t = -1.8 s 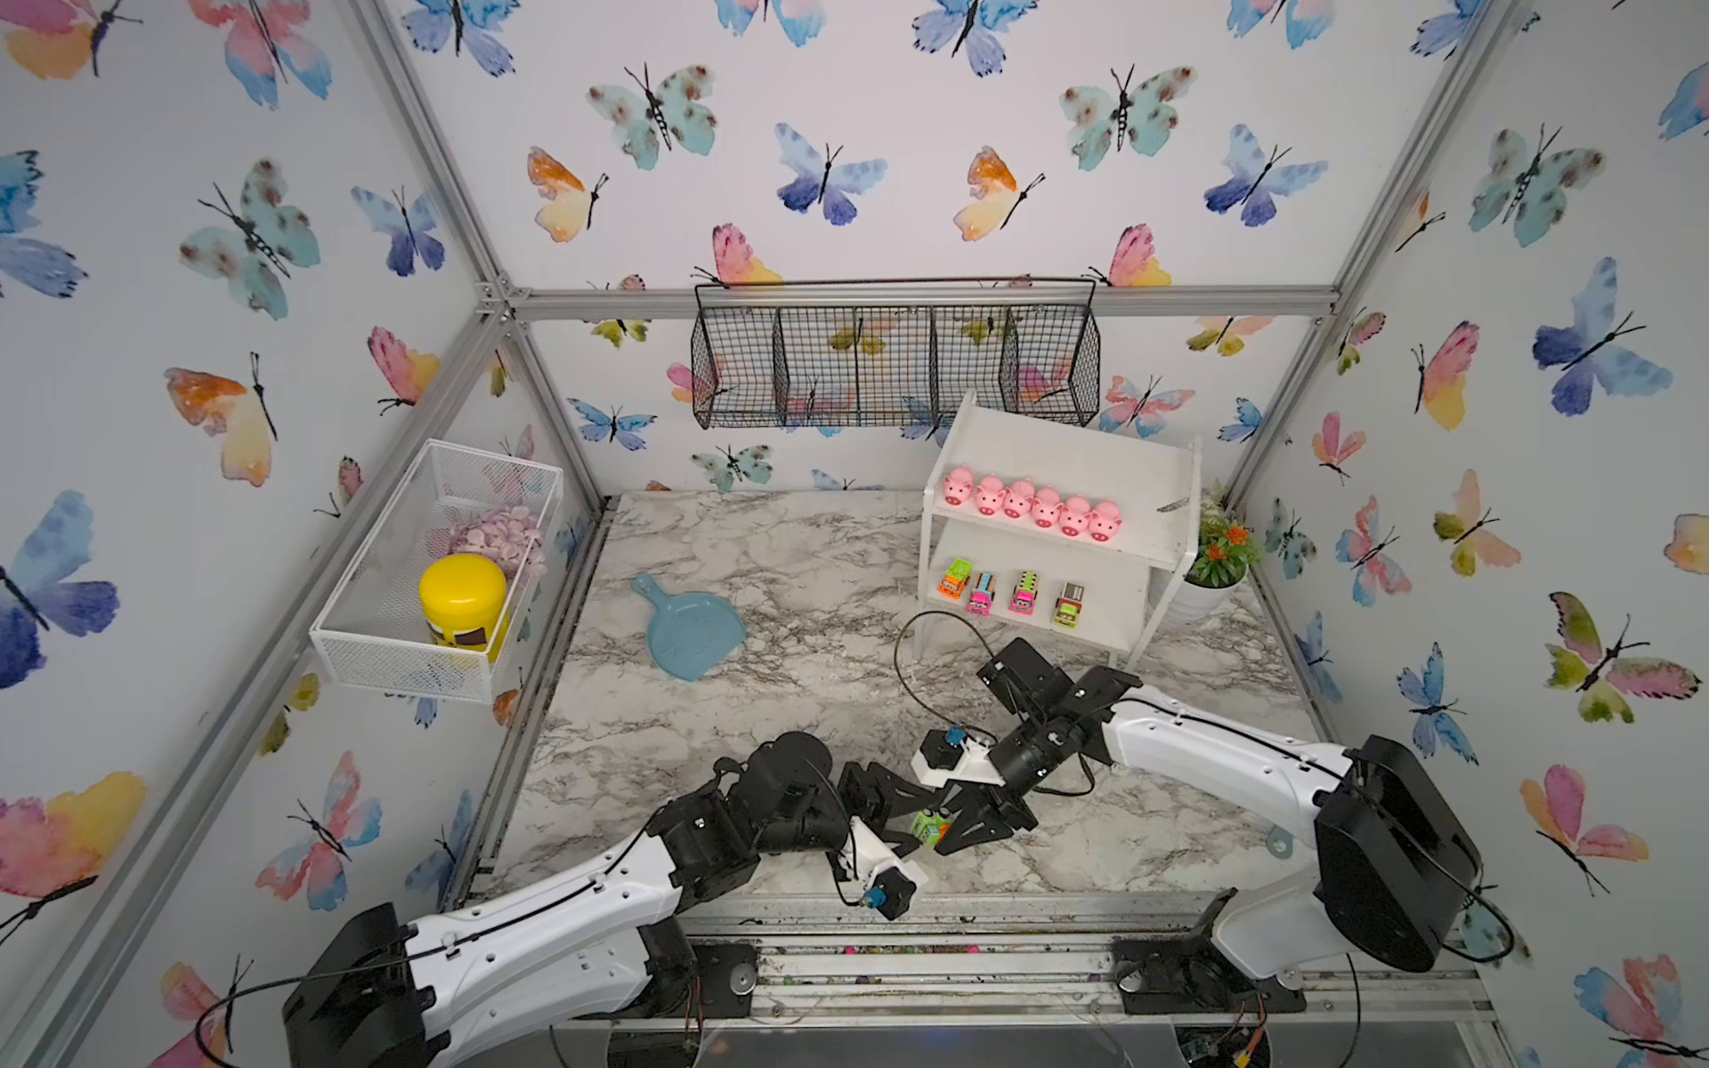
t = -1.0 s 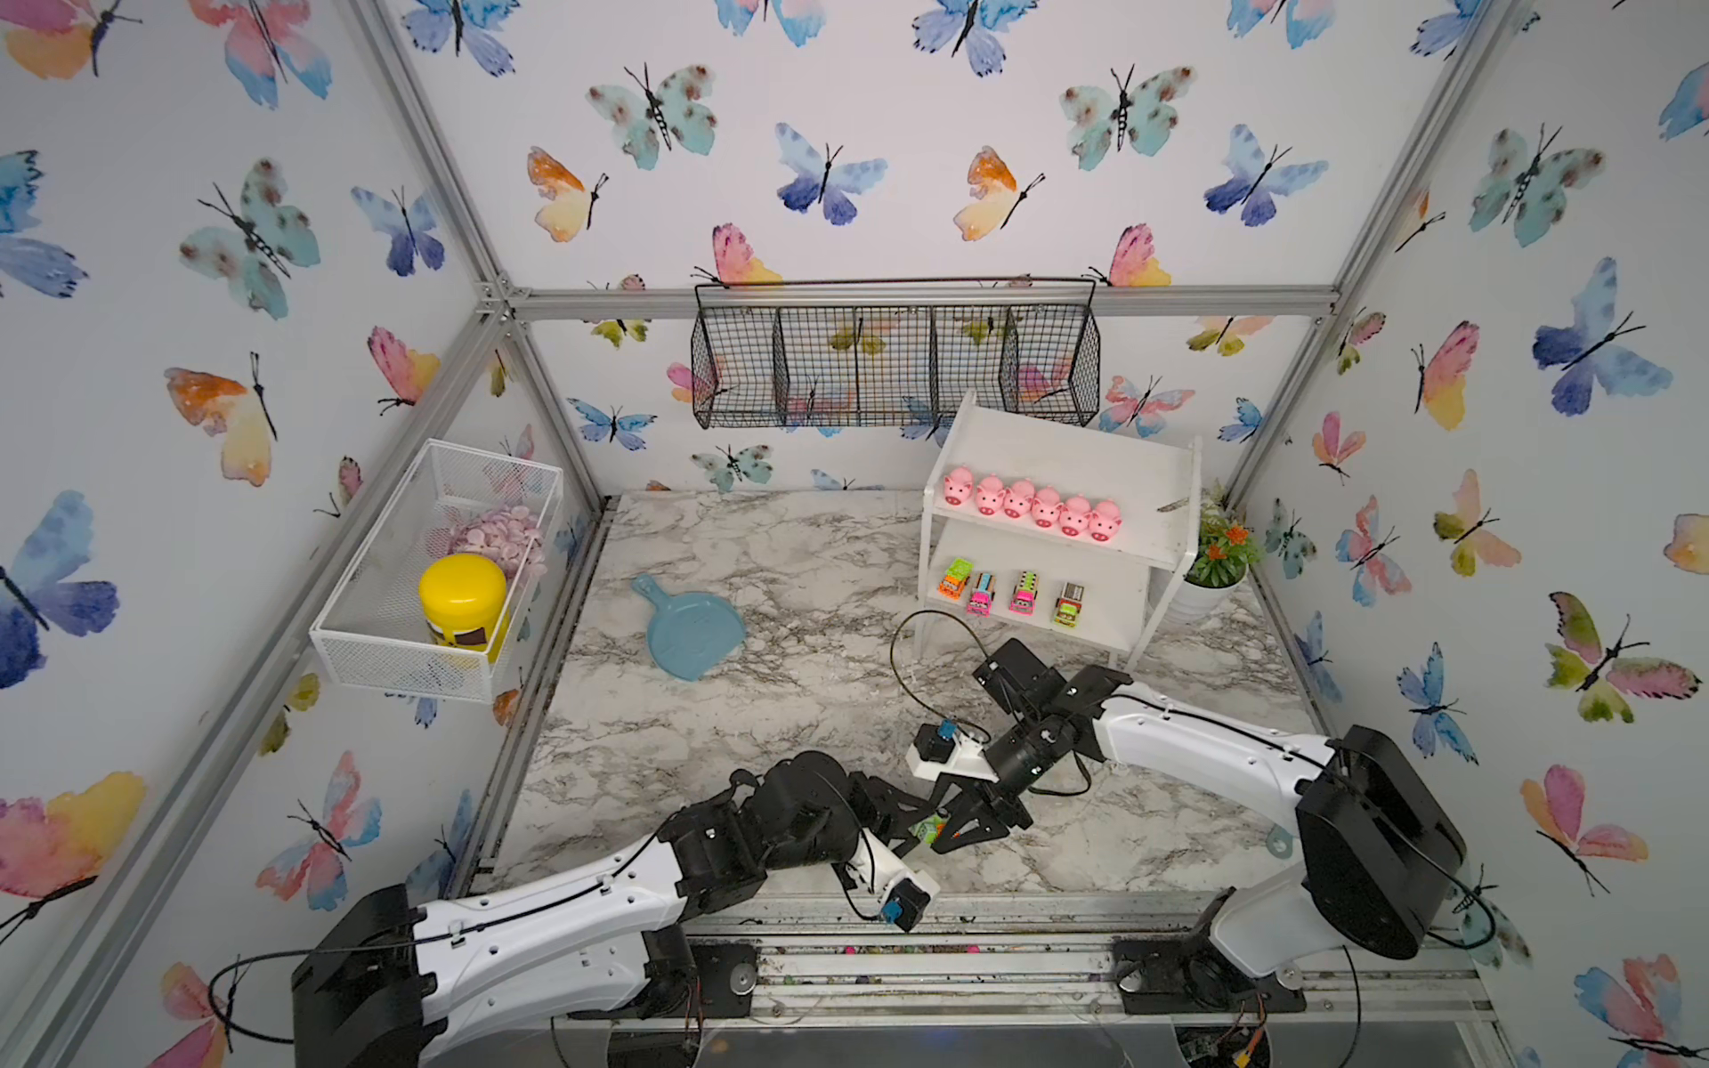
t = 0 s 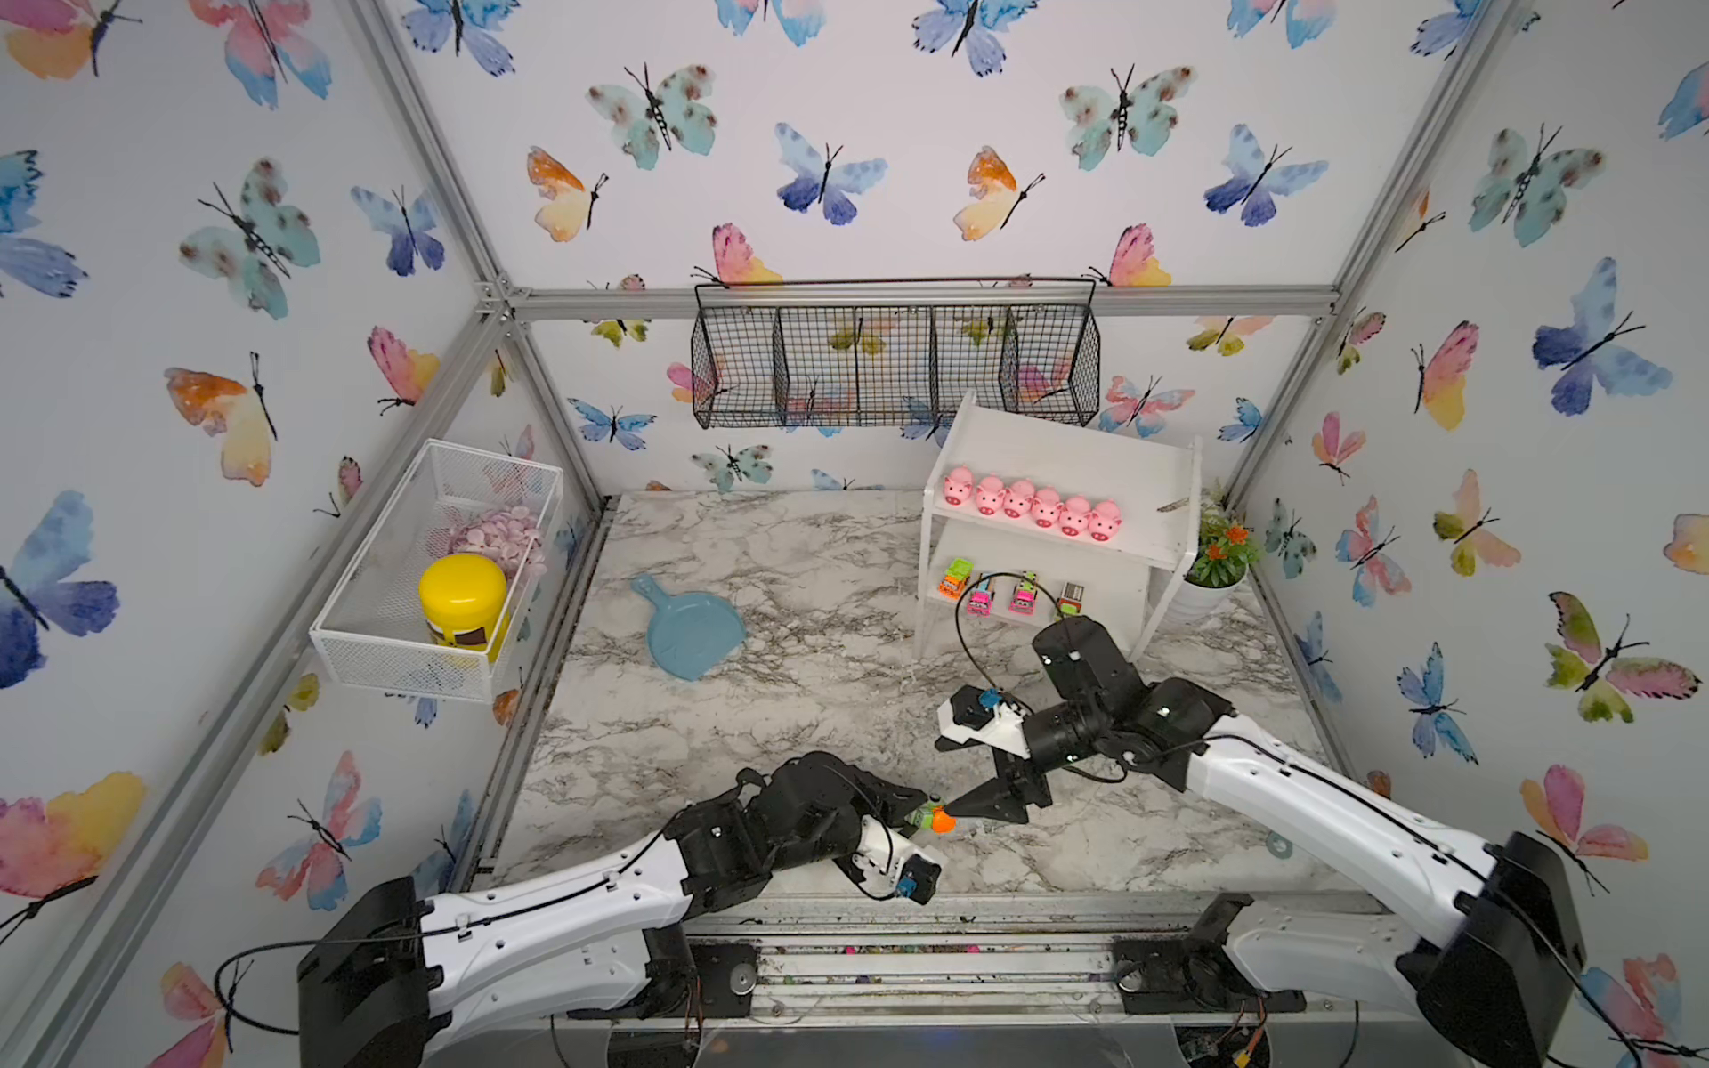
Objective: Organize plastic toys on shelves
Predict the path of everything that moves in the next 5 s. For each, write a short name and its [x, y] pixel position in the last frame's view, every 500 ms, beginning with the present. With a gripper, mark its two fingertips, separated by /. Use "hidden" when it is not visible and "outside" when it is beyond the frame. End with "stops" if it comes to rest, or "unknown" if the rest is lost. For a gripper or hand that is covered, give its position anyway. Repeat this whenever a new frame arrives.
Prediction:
green and orange toy truck: [932, 817] [999, 732] [1091, 643] [1119, 625] hidden hidden hidden [1114, 619] stops
pink and blue toy truck: [980, 593] [980, 593] [980, 593] [980, 593] [980, 593] [980, 593] [980, 593] hidden [948, 684] stops
robot's left gripper: [924, 800]/[917, 823] [980, 718]/[988, 744] [1078, 642]/[1097, 659] [1098, 621]/[1121, 632] [1097, 615]/[1122, 625] [1087, 619]/[1118, 631] [1086, 627]/[1125, 645] [995, 651]/[1046, 684] [830, 661]/[892, 695] [880, 709]/[919, 760] [922, 669]/[959, 708]
robot's right gripper: [948, 810]/[940, 749] [1086, 553]/[1135, 509] [1123, 458]/[1185, 450] [1184, 454]/[1249, 448] [1167, 456]/[1230, 447] [1168, 456]/[1232, 448] [1174, 459]/[1237, 451] [1149, 505]/[1212, 499] [1126, 565]/[1194, 562] [1025, 663]/[1076, 627] [1023, 688]/[1072, 646]

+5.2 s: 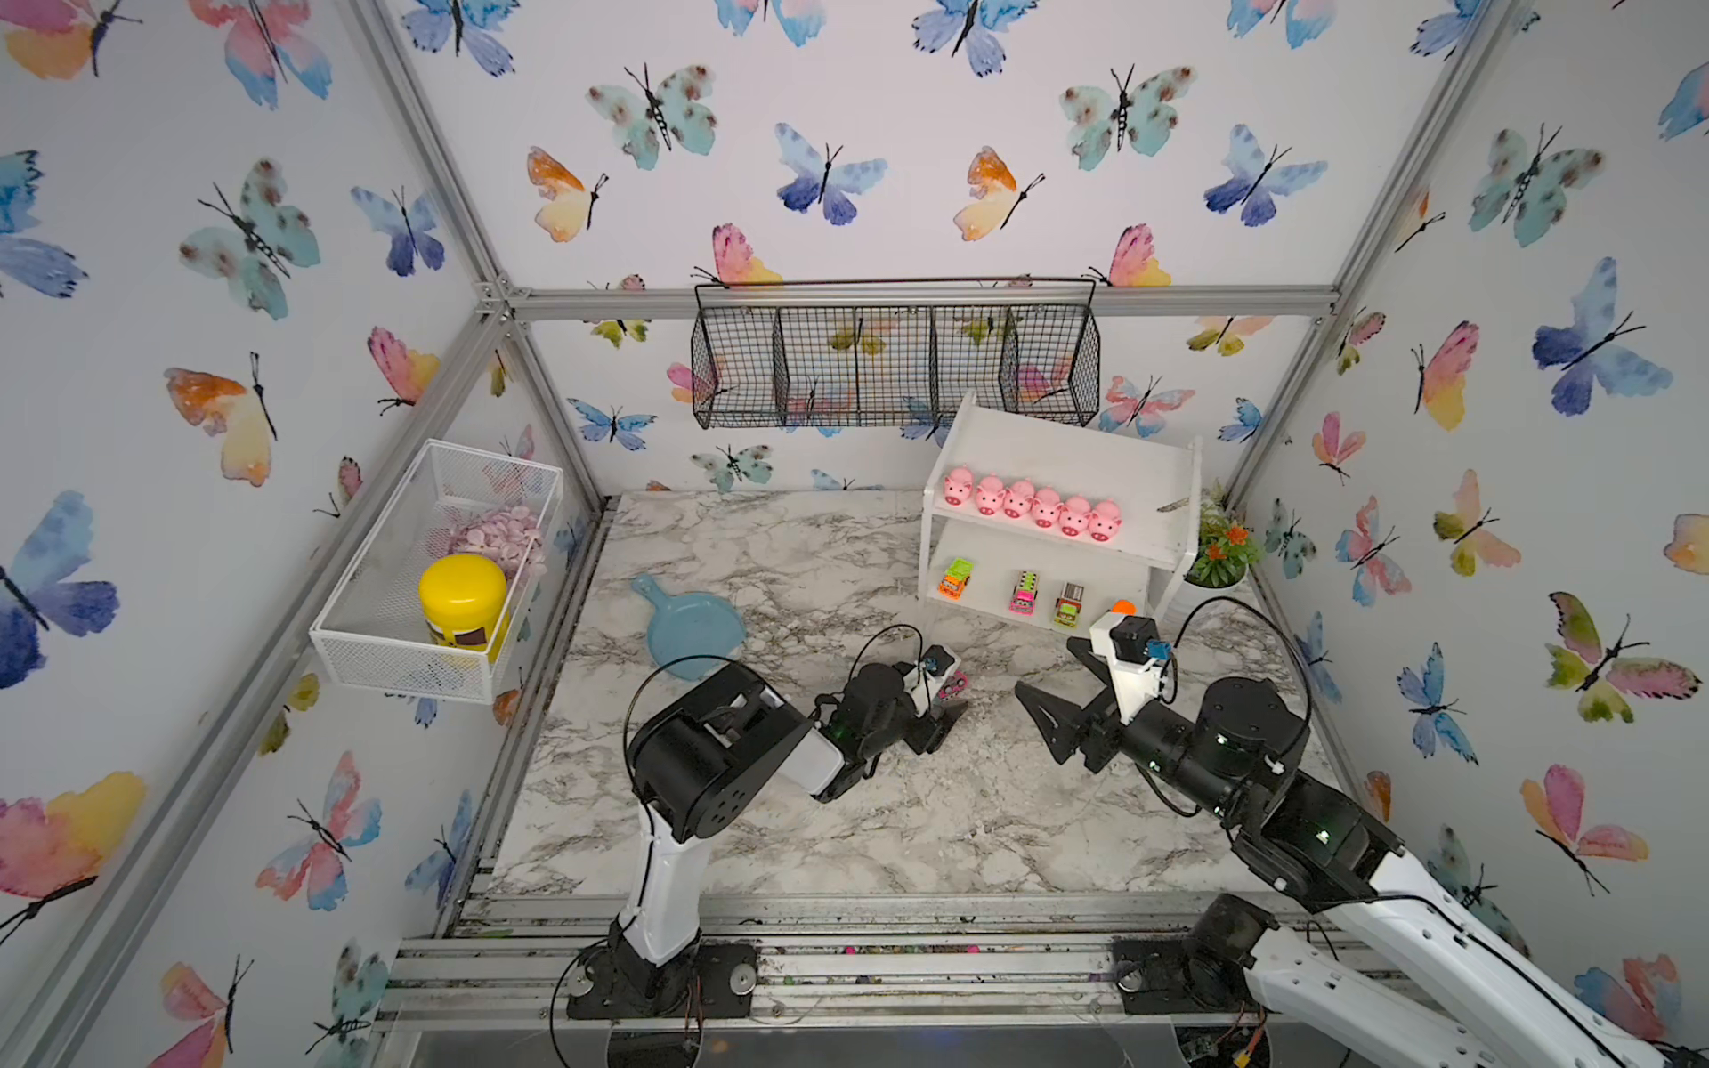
pink and blue toy truck: [948, 684] [953, 689] [937, 692] [908, 678] [903, 675] [915, 673] [924, 673] hidden hidden [927, 748] [927, 748]
robot's left gripper: [932, 673]/[965, 706] [945, 682]/[963, 699] [931, 686]/[946, 705] [895, 660]/[914, 684] [891, 660]/[910, 685] [896, 660]/[918, 694] [749, 647]/[826, 687] [649, 654]/[735, 650] [645, 658]/[731, 652] [652, 655]/[739, 651] [780, 683]/[844, 718]
robot's right gripper: [1018, 685]/[1068, 643] [1013, 685]/[1063, 642] [999, 695]/[1038, 663] [912, 655]/[928, 654] [887, 672]/[907, 677] [884, 671]/[894, 673] [918, 678]/[934, 671] [936, 736]/[950, 718] [929, 741]/[943, 717] [885, 795]/[910, 751] [930, 747]/[963, 712]

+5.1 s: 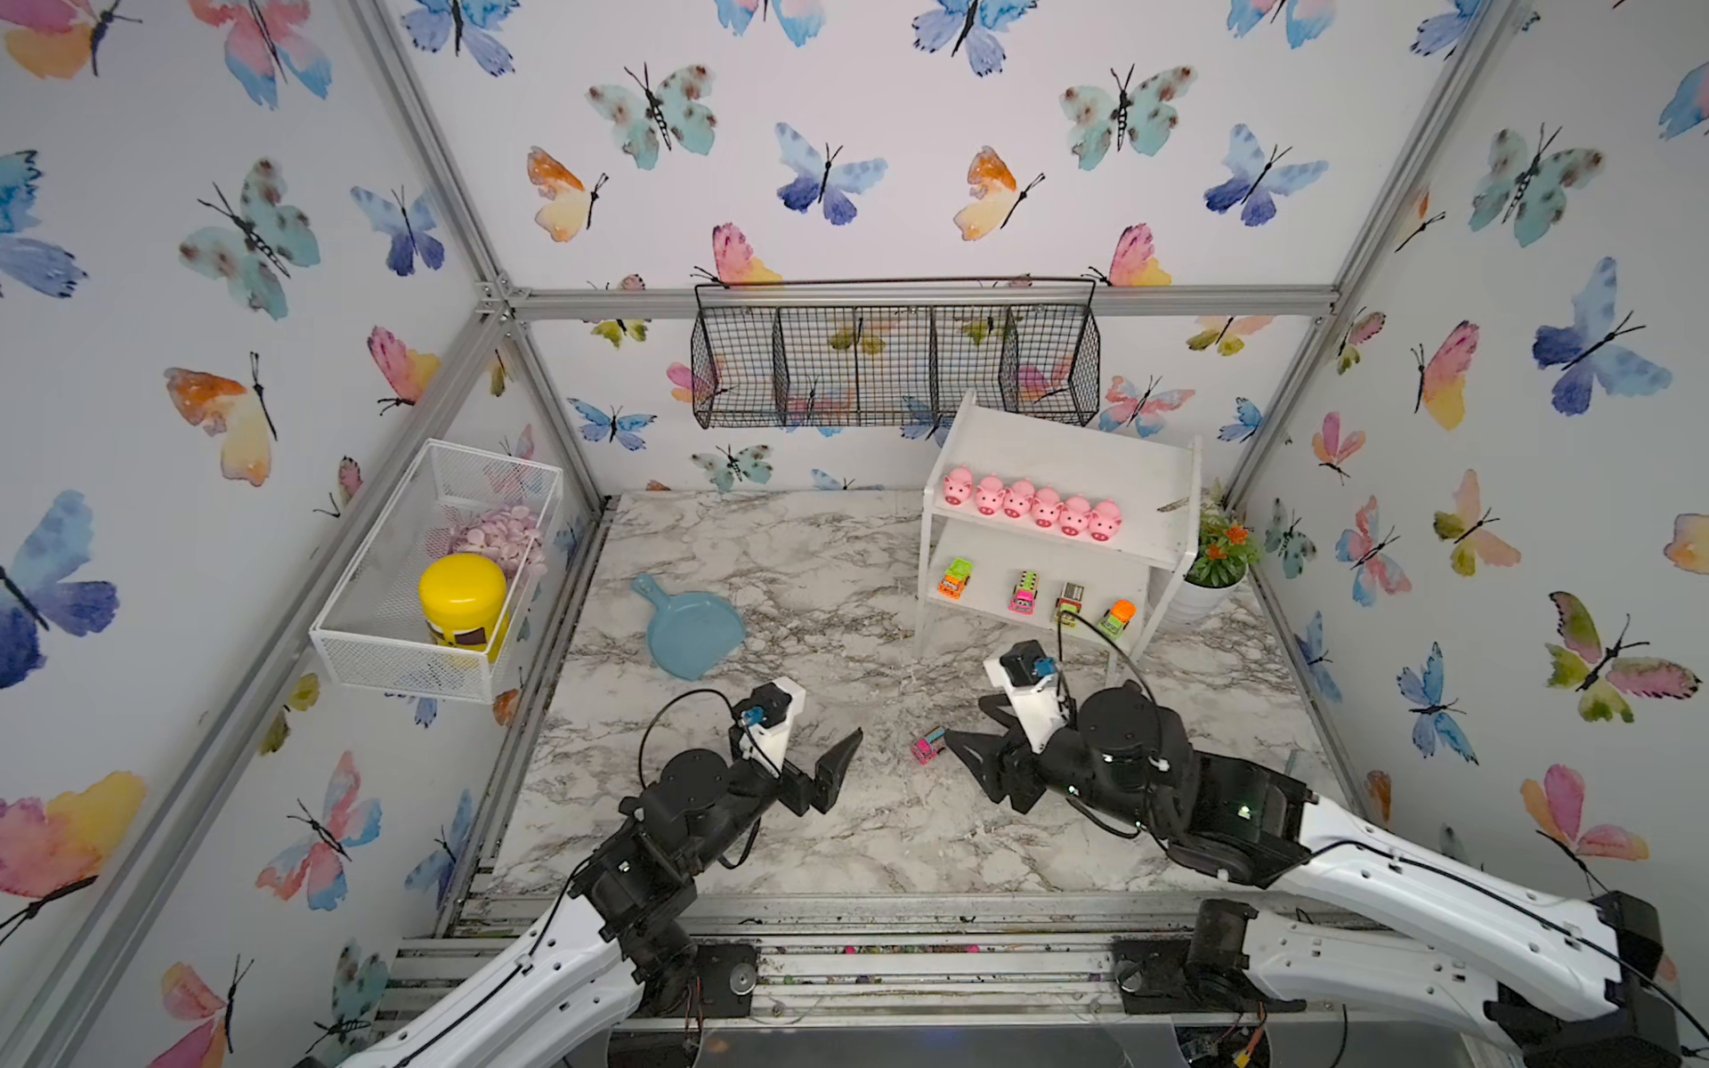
pink and blue toy truck: [927, 748] [927, 748] [926, 747] [924, 745] [924, 744] [925, 736] [930, 717] [963, 628] [986, 587] stops
robot's left gripper: [803, 694]/[861, 736] [898, 743]/[930, 800] [911, 734]/[936, 772] [911, 727]/[933, 756] [921, 734]/[937, 757] [924, 737]/[934, 752] [930, 714]/[941, 727] [952, 617]/[968, 625] [977, 603]/[994, 609] [975, 582]/[993, 587] [973, 587]/[1001, 594]
robot's right gripper: [945, 737]/[979, 705] [978, 716]/[1007, 700] [981, 712]/[1008, 698] [978, 711]/[1003, 698] [979, 708]/[1003, 697] [981, 706]/[1004, 695] [1026, 675]/[1053, 665] [1097, 666]/[1135, 666] stops

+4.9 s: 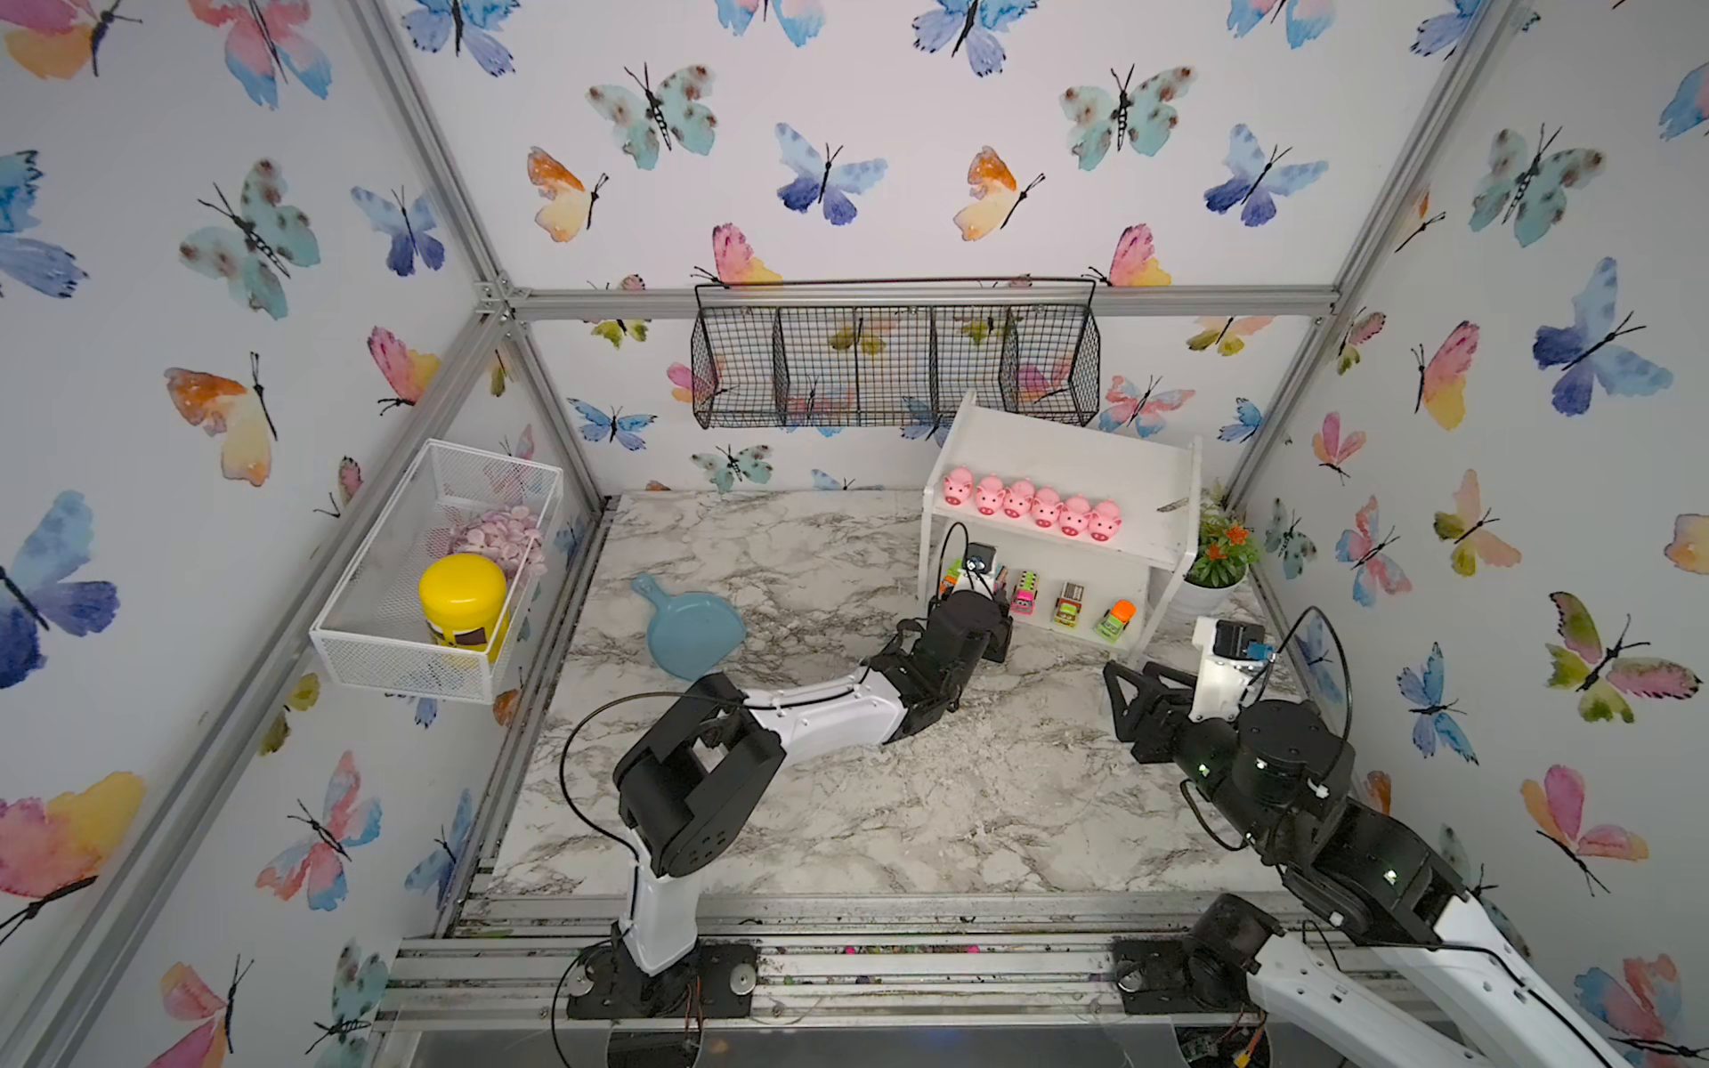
robot's left gripper: [974, 586]/[1001, 593] [967, 601]/[1000, 611] [856, 628]/[921, 654] [724, 647]/[796, 656] [681, 656]/[753, 653] [670, 662]/[741, 657] [655, 670]/[724, 661] [659, 652]/[726, 646] [663, 671]/[729, 667] stops
robot's right gripper: [1107, 664]/[1145, 666] [1107, 665]/[1145, 666] [1058, 696]/[1098, 697] [1132, 710]/[1169, 733] [1215, 681]/[1262, 718] [1157, 641]/[1219, 646] [1130, 654]/[1191, 650] [1121, 648]/[1186, 649] [1121, 647]/[1186, 646] [1123, 663]/[1189, 664] [1127, 657]/[1194, 660]

